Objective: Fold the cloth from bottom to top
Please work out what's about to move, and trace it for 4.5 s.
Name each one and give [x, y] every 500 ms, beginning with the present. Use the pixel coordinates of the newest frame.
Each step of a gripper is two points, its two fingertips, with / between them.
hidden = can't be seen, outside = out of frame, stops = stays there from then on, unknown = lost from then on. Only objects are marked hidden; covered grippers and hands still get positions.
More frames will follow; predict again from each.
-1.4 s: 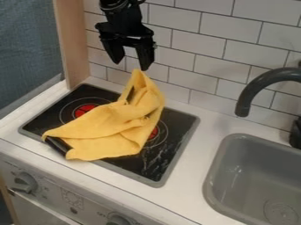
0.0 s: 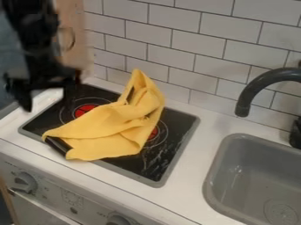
yellow cloth: [116, 123] [116, 123] [116, 122] [113, 122] [111, 122] [116, 116] [122, 107] [122, 106] [123, 109] [123, 113]
black robot gripper: [28, 112]/[67, 107] [30, 138]/[67, 133] [36, 144]/[69, 141] [47, 144]/[62, 144] [52, 140]/[59, 139] [62, 112]/[67, 110] [91, 82]/[95, 81] [111, 84]/[121, 82] [114, 93]/[132, 89] [118, 102]/[143, 97]

